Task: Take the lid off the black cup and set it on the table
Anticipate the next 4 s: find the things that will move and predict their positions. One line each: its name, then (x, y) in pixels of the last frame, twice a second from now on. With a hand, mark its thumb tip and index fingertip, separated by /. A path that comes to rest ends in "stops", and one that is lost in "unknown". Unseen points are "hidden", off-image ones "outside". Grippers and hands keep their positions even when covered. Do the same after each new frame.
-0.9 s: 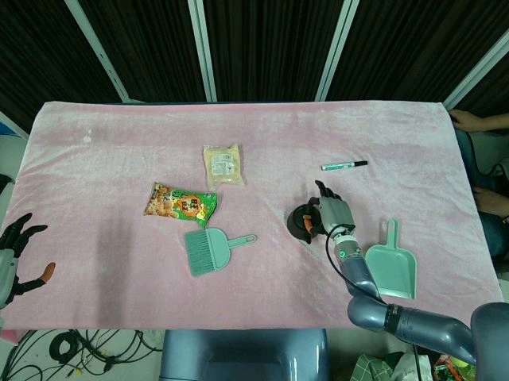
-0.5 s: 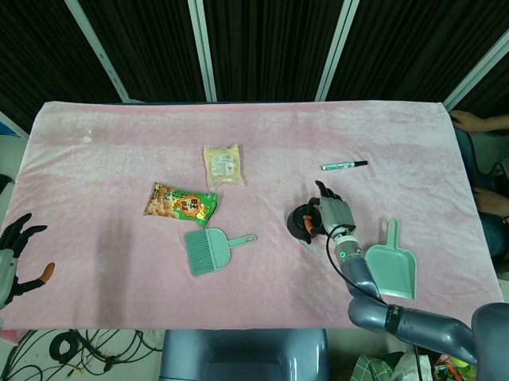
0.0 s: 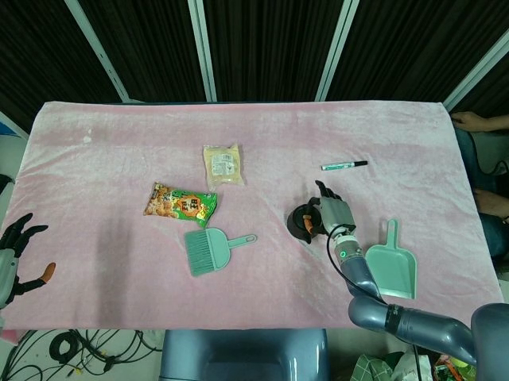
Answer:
black round lid: (306, 217) (304, 216) (324, 220) (348, 240) (346, 256) (339, 254) stops
right robot hand: (306, 218)/(308, 213) (303, 217)/(305, 211) (324, 220)/(326, 215) (348, 240)/(350, 234) (346, 256)/(348, 251) (339, 255)/(340, 249) (343, 261)/(342, 232) (366, 265)/(371, 215) (400, 288)/(409, 237)

